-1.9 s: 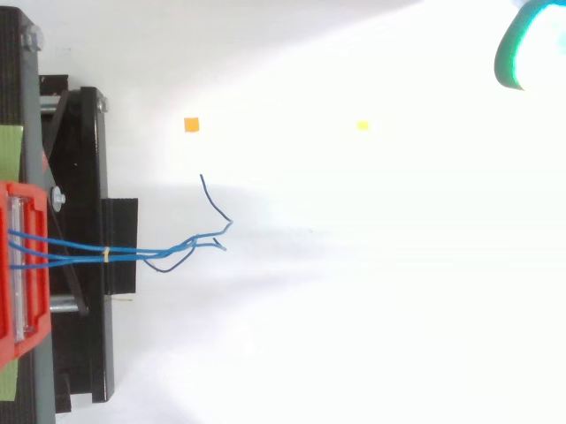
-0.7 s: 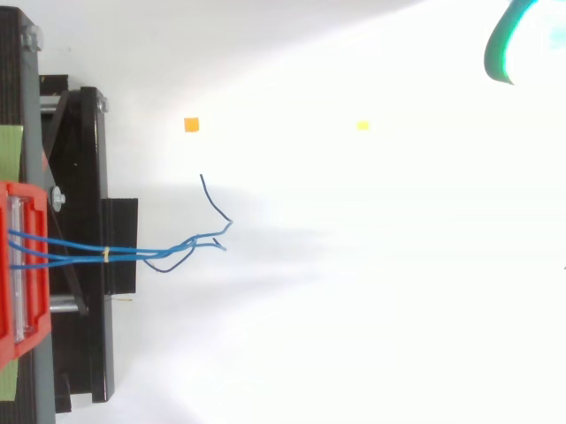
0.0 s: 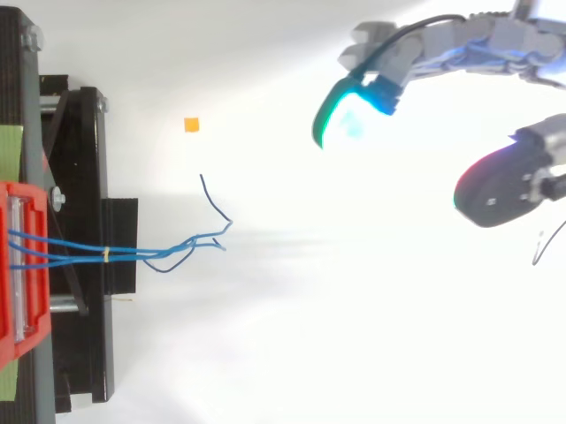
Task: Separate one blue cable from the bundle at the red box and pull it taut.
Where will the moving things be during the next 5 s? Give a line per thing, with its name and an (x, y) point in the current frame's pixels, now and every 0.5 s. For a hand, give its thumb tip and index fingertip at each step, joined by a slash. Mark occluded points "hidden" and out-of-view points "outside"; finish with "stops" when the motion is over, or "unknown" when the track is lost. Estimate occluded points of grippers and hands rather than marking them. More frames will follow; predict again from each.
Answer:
robot hand: (452, 210)/(335, 154) (357, 228)/(262, 171) (280, 241)/(205, 188) (227, 250)/(164, 206) (197, 269)/(133, 231) (199, 277)/(134, 242) (193, 265)/(130, 236) (185, 271)/(126, 246) (178, 284)/(128, 261) (181, 295)/(132, 280) (172, 314)/(121, 291)

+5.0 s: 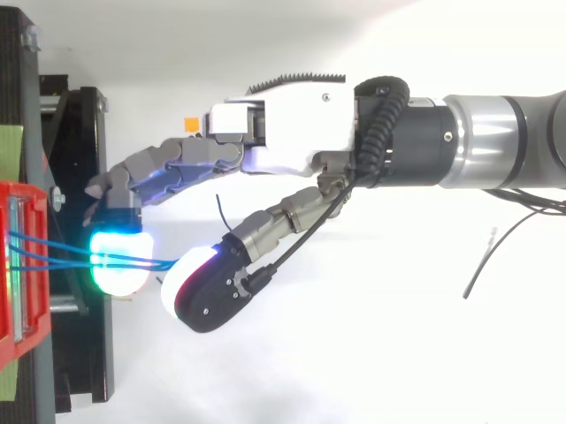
single blue cable: (121, 267) (120, 261) (119, 259) (119, 260) (121, 265) (124, 268) (127, 270) (129, 272) stops
tied pair of blue cables: (143, 260) (140, 254) (140, 252) (141, 252) (142, 257) (146, 260) (150, 262) (153, 264) stops
robot hand: (172, 314)/(121, 291) (162, 312)/(117, 289) (156, 294)/(111, 272) (151, 301)/(108, 278) (147, 314)/(106, 288) (141, 310)/(112, 293) (135, 303)/(120, 296) (133, 303)/(125, 298) (135, 308)/(128, 300) (142, 309)/(134, 297) (150, 312)/(139, 295)

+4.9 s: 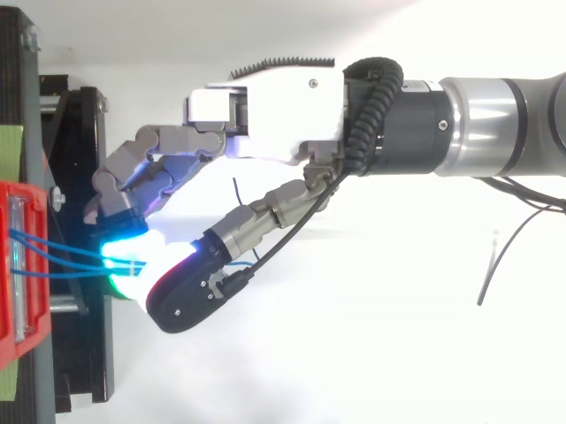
single blue cable: (133, 273) (133, 276) (133, 276) (133, 276) (134, 276) (135, 276) (134, 276) (134, 283) (134, 277) (135, 281) (135, 289)
robot hand: (147, 309)/(138, 294) (162, 323)/(145, 296) (172, 332)/(148, 296) (183, 341)/(152, 296) (174, 331)/(150, 296) (153, 309)/(144, 297) (150, 307)/(145, 296) (168, 324)/(149, 296) (155, 309)/(149, 294) (154, 313)/(153, 294) (164, 324)/(159, 292)

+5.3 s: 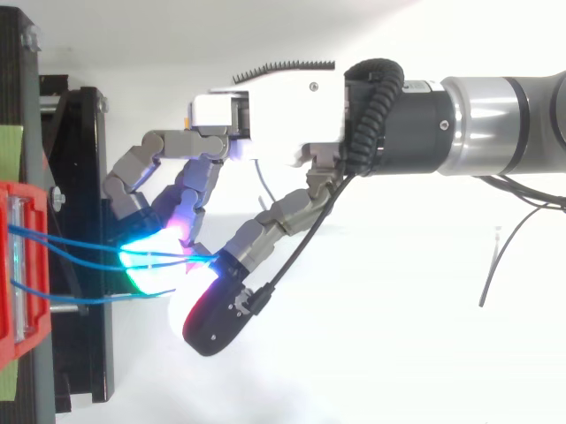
robot hand: (180, 337)/(164, 291) (148, 299)/(157, 294) (164, 329)/(160, 297) (175, 336)/(163, 295) (178, 334)/(165, 294) (162, 321)/(163, 295) (159, 322)/(162, 294) (160, 325)/(161, 294) (161, 327)/(160, 294) (163, 329)/(159, 293) (178, 342)/(165, 295)

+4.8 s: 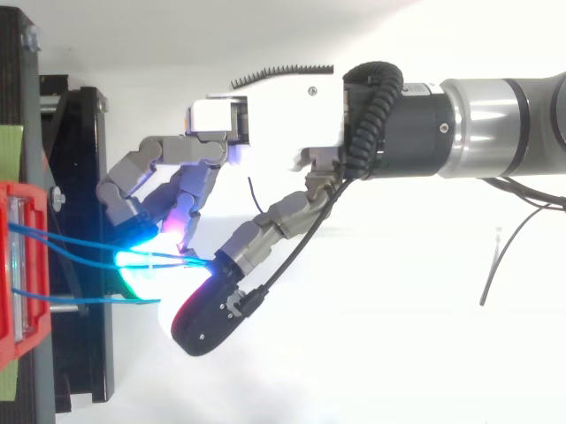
tied pair of blue cables: (162, 260) (164, 260) (164, 259) (167, 260) (165, 262) (169, 260) (170, 257) (170, 258) (168, 265) (170, 269) (173, 272)
robot hand: (169, 336)/(163, 295) (191, 352)/(168, 296) (153, 313)/(160, 297) (152, 316)/(161, 294) (169, 337)/(166, 296) (156, 316)/(159, 297) (150, 307)/(162, 292) (150, 306)/(168, 291) (155, 307)/(175, 297) (164, 320)/(178, 300) (175, 335)/(180, 302)

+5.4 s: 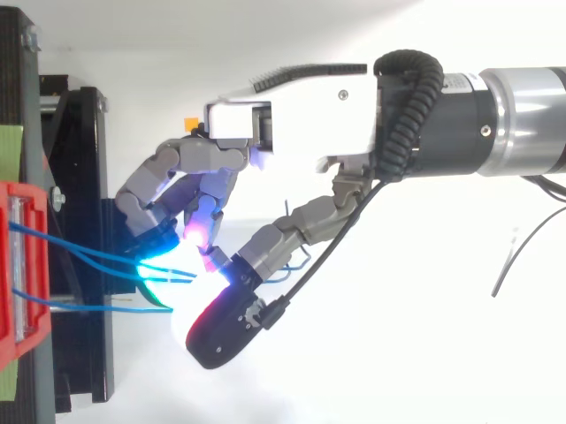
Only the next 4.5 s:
tied pair of blue cables: (175, 275) (177, 280) (175, 276) (177, 278) (179, 279) (181, 278) (181, 274) (179, 271) (177, 267) (177, 263)
robot hand: (183, 347)/(181, 304) (173, 341)/(178, 306) (180, 345)/(181, 303) (178, 343)/(179, 304) (177, 340)/(177, 305) (183, 346)/(179, 305) (183, 342)/(180, 301) (175, 330)/(178, 298) (184, 333)/(177, 294) (176, 315)/(175, 291)

